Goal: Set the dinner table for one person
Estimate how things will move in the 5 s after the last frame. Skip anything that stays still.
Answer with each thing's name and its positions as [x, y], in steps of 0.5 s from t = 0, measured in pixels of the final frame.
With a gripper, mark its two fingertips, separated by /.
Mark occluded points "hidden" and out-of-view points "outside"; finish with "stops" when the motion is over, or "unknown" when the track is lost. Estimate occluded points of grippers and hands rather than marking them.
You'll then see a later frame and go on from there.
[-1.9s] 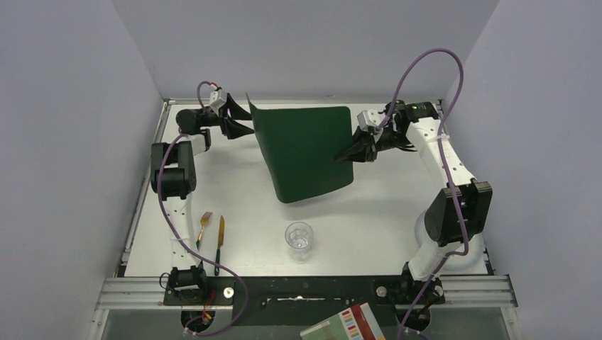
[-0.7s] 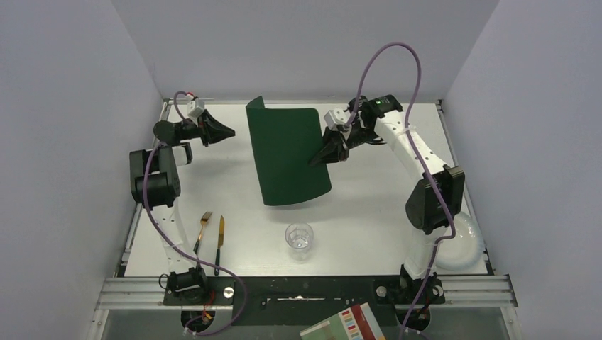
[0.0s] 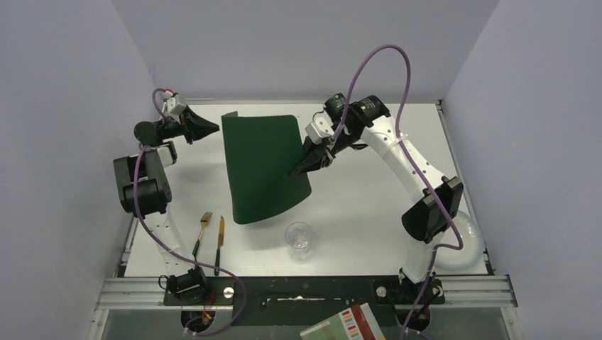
dark green placemat: [264, 166] [288, 177] [298, 177] [310, 165] [305, 169] [300, 173] stops
robot's left gripper: [220, 127]/[220, 127] [220, 129]/[220, 129] [221, 130]/[221, 130] [223, 131]/[223, 131] [239, 136]/[239, 136] [255, 127]/[255, 127] [250, 51]/[250, 51] [210, 82]/[233, 86] [192, 140]/[210, 139] [220, 141]/[220, 141] [248, 139]/[248, 139]
robot's right gripper: [288, 174]/[288, 174] [347, 178]/[347, 178] [355, 177]/[355, 177] [361, 173]/[361, 173] [352, 175]/[351, 169] [356, 170]/[355, 155] [357, 134]/[357, 115] [357, 89]/[383, 78] [392, 114]/[421, 116] [375, 159]/[375, 159] [342, 164]/[342, 164]

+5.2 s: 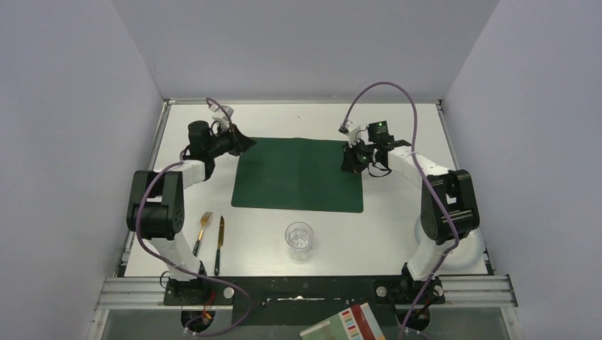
robot's left gripper: [256, 141]/[256, 141] [263, 151]/[263, 151] [261, 158]/[261, 158] [255, 168]/[255, 168] [254, 171]/[254, 171] [253, 173]/[253, 173] [250, 153]/[254, 153] [247, 154]/[251, 154] [254, 153]/[259, 153] stops
robot's right gripper: [341, 169]/[341, 169] [342, 173]/[342, 173] [346, 177]/[346, 177] [351, 177]/[351, 177] [350, 181]/[350, 181] [355, 182]/[355, 182] [356, 158]/[359, 156] [384, 184]/[398, 175] [417, 215]/[435, 206] [424, 243]/[439, 232] [406, 237]/[420, 225]

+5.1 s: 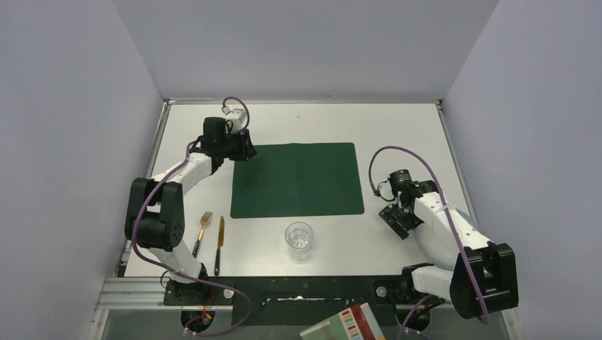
white round plate: [450, 239] [451, 238] [454, 237] [454, 233] [455, 231] [455, 230] [455, 229] [441, 223] [415, 208] [396, 189] [390, 181]
robot's right gripper: [405, 237]/[420, 225] [414, 239]/[429, 229] [423, 239]/[423, 239] [404, 223]/[406, 222] [438, 212]/[438, 212] [443, 229]/[443, 229] [435, 231]/[435, 231] [420, 219]/[420, 219] [400, 202]/[400, 202] [375, 175]/[385, 169] [420, 164]/[439, 159]

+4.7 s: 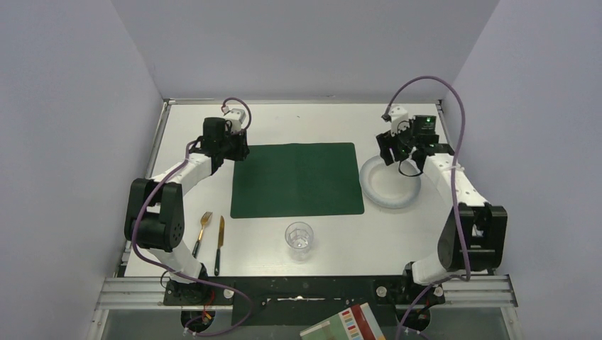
white round plate: [390, 181] [390, 181] [390, 181] [390, 181] [389, 180] [385, 179] [387, 182] [385, 194] [382, 201] [381, 200] [379, 192]
robot's left gripper: [244, 150]/[249, 151] [247, 150]/[252, 151] [277, 155]/[285, 154] [338, 158]/[347, 159] [345, 174]/[355, 176] [359, 175]/[369, 176] [366, 177]/[371, 177] [370, 181]/[373, 181] [372, 181]/[372, 181] [371, 181]/[372, 181] [369, 172]/[370, 172]
robot's right gripper: [381, 155]/[396, 147] [426, 188]/[442, 186] [405, 188]/[417, 184] [406, 189]/[418, 186] [410, 190]/[422, 190] [405, 179]/[416, 179] [399, 173]/[409, 172] [394, 182]/[398, 181] [391, 192]/[392, 192] [391, 192]/[391, 192] [391, 181]/[392, 181]

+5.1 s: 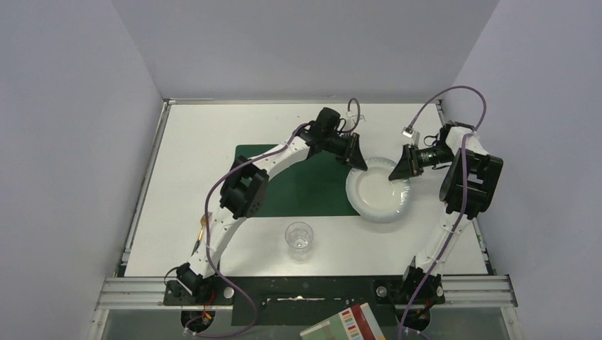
white round plate: [378, 190] [348, 179] [317, 176] [297, 177] [293, 181] [292, 184] [292, 184] [290, 188] [289, 191] stops
robot's left gripper: [366, 169]/[366, 169] [335, 158]/[335, 158] [301, 153]/[301, 153] [282, 162]/[282, 162] [276, 166]/[276, 166] [275, 169]/[275, 169] [275, 169]/[275, 169] [274, 172]/[274, 172] [274, 174]/[274, 174] stops
robot's right gripper: [389, 178]/[390, 178] [359, 165]/[360, 165] [326, 158]/[327, 158] [308, 165]/[309, 165] [305, 168]/[305, 168] [304, 171]/[304, 170] [304, 171]/[304, 171] [304, 176]/[304, 176] [306, 178]/[306, 178] stops

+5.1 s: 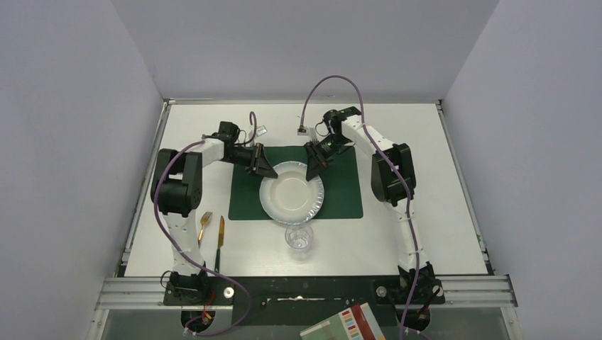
robot's left gripper: [276, 177]/[276, 177] [267, 180]/[269, 179] [265, 180]/[268, 179] [264, 180]/[270, 178] [259, 168]/[266, 166] [214, 143]/[214, 143] [229, 153]/[229, 153] [242, 155]/[242, 155] [242, 151]/[242, 151] [246, 151]/[246, 151] [249, 149]/[249, 149]
robot's right gripper: [308, 180]/[308, 180] [317, 178]/[319, 178] [320, 176]/[326, 176] [321, 177]/[328, 176] [324, 175]/[332, 172] [394, 149]/[394, 149] [368, 145]/[368, 145] [352, 146]/[352, 146] [349, 152]/[349, 152] stops

